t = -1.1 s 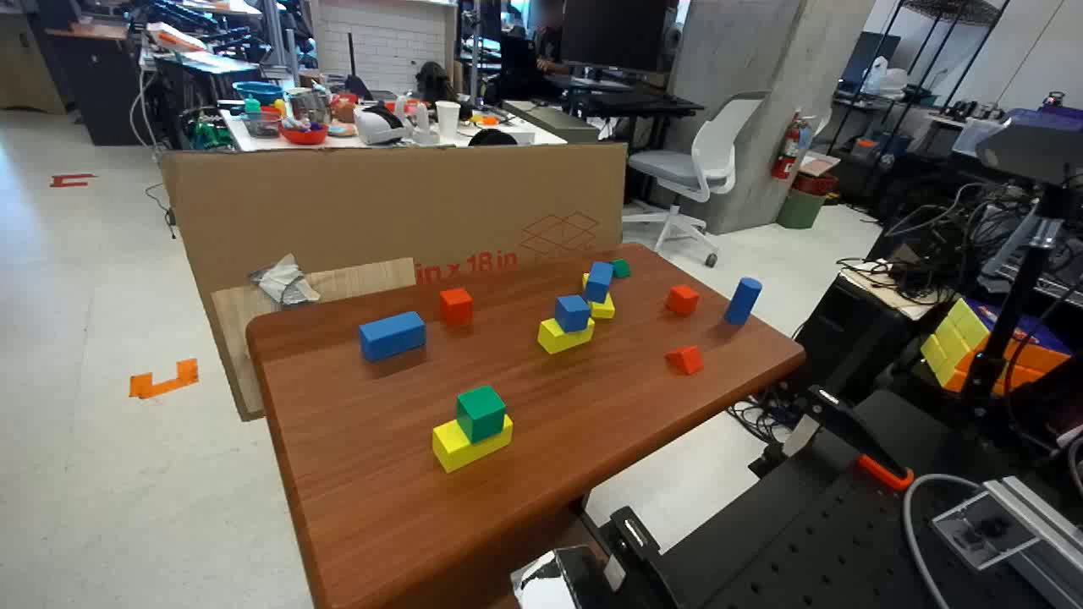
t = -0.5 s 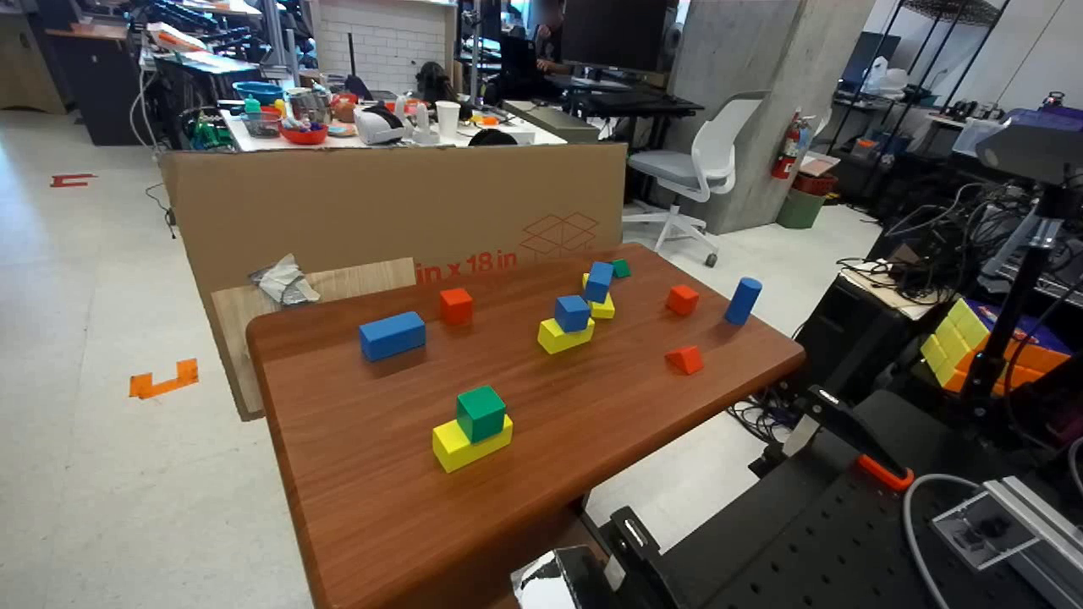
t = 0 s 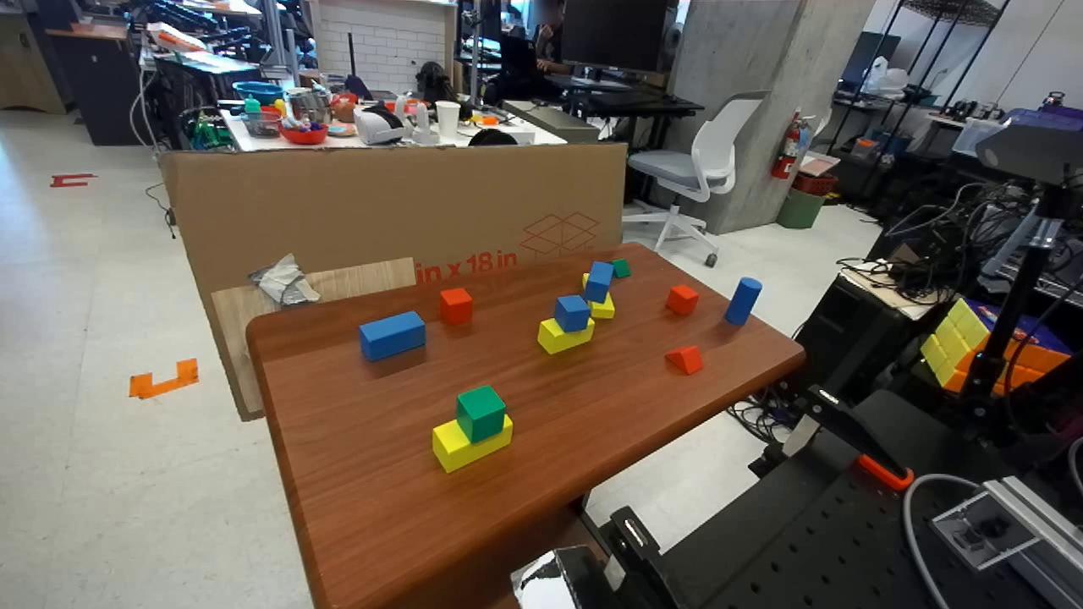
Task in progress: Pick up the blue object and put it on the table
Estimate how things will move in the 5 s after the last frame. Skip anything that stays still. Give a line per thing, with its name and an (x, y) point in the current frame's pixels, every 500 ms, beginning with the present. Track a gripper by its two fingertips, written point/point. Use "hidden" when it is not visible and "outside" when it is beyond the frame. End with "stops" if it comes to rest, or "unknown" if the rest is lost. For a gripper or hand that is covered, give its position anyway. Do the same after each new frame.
blue cube: (572, 313) (572, 313) (572, 313) (572, 313) (572, 313) (572, 313) (572, 313) (572, 313) (566, 314) (579, 331) (614, 366)
gripper: outside outside (625, 197)/(545, 207) (593, 297)/(525, 319) (617, 301)/(552, 319) (634, 298)/(572, 312) (623, 309)/(563, 324) (601, 309)/(554, 321) (578, 317)/(556, 323) (564, 325)/(542, 331) (597, 364)/(575, 374)

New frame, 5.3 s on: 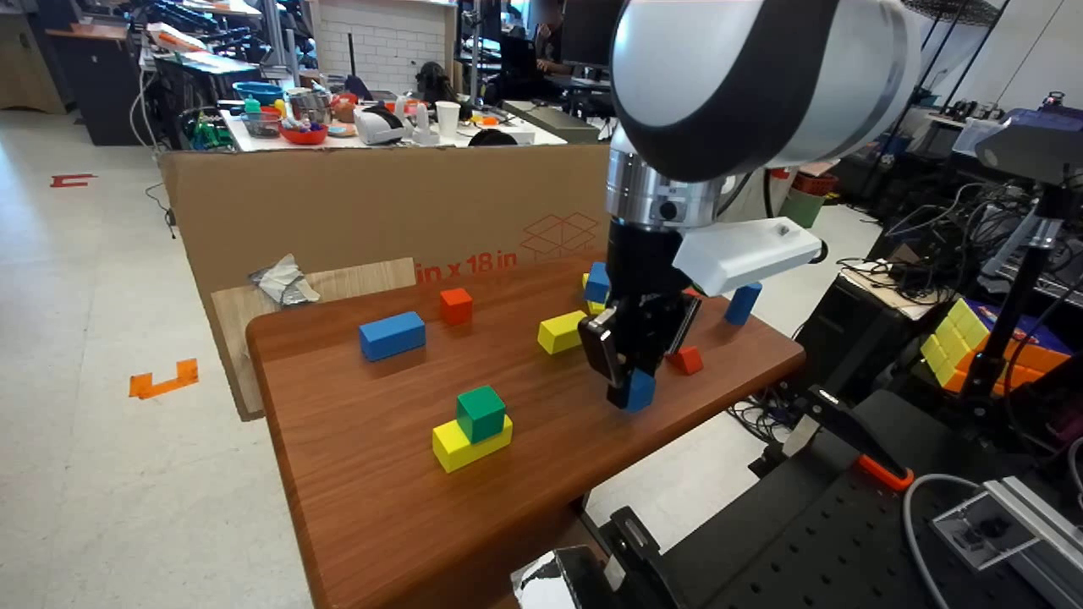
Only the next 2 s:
gripper: (639, 390)/(618, 401) (659, 406)/(641, 420) (653, 403)/(635, 418) (660, 388)/(634, 407) (645, 337)/(589, 368)

